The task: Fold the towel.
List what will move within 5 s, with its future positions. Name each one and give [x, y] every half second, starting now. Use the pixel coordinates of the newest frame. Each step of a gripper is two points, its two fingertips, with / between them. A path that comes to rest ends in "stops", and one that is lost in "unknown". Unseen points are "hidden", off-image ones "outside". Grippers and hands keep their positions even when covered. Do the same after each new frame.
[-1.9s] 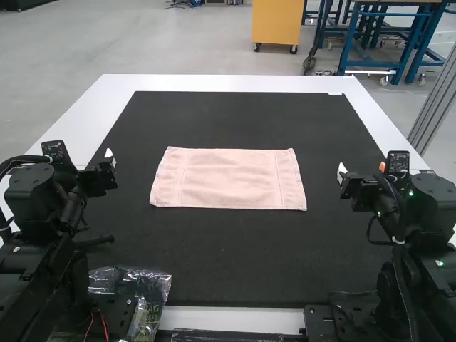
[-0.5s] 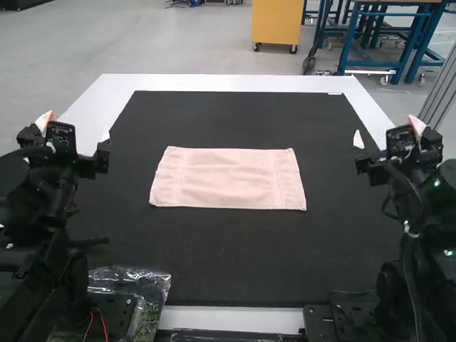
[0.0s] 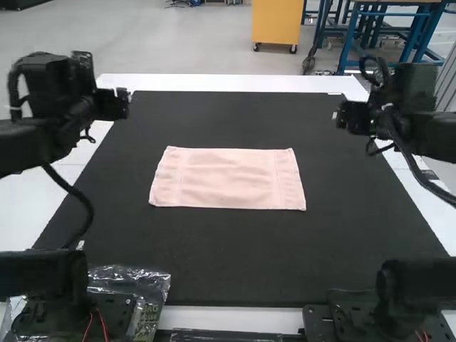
pink towel: [228, 179] [228, 179] [228, 179] [228, 179] [228, 179] [228, 178] [227, 178] [226, 179] [226, 184] [227, 191] [225, 192]
robot's left gripper: [92, 93]/[130, 93] [133, 151]/[162, 150] [144, 156]/[170, 157] [146, 157]/[171, 159] [148, 156]/[173, 158] [155, 159]/[166, 160] [162, 158]/[162, 158] [155, 149]/[155, 149] [150, 162]/[150, 162] [133, 187]/[160, 191] [129, 159]/[157, 160]
robot's right gripper: [336, 113]/[371, 110] [306, 139]/[334, 140] [287, 156]/[312, 154] [282, 154]/[306, 152] [280, 159]/[303, 155] [288, 157]/[294, 156] [292, 154]/[292, 154] [297, 148]/[297, 148] [302, 164]/[302, 164] [293, 185]/[318, 181] [286, 182]/[310, 178]

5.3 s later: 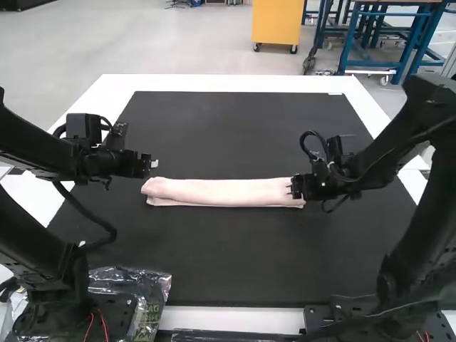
pink towel: [224, 192] [269, 190] [270, 186] [256, 185] [245, 186] [241, 187] stops
robot's left gripper: [129, 160]/[157, 161] [129, 160]/[157, 161] [128, 155]/[157, 157] [129, 159]/[157, 160] [129, 164]/[157, 165] [128, 162]/[157, 163] [124, 156]/[153, 158] [121, 151]/[151, 153] [119, 148]/[150, 150] [112, 115]/[145, 118] [85, 34]/[128, 40]
robot's right gripper: [286, 189]/[305, 186] [342, 181]/[342, 181] [311, 165]/[311, 165] [253, 166]/[253, 166] [232, 170]/[232, 170] [195, 165]/[213, 159] [214, 149]/[214, 149] [219, 171]/[219, 171] [223, 183]/[223, 183] [229, 125]/[234, 124] outside

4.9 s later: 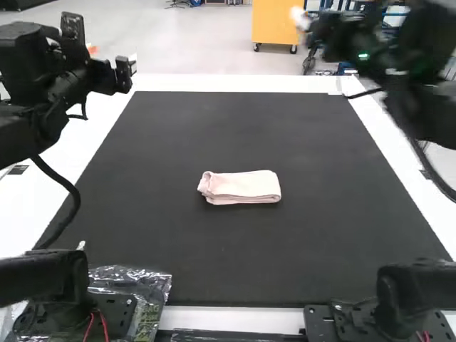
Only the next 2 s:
robot's left gripper: [95, 47]/[135, 52] [17, 10]/[79, 20] [28, 58]/[88, 67] [76, 153]/[119, 153] [78, 158]/[118, 152]
robot's right gripper: [300, 7]/[336, 4] outside [397, 78]/outside [355, 163]/[398, 162] [355, 163]/[398, 163]

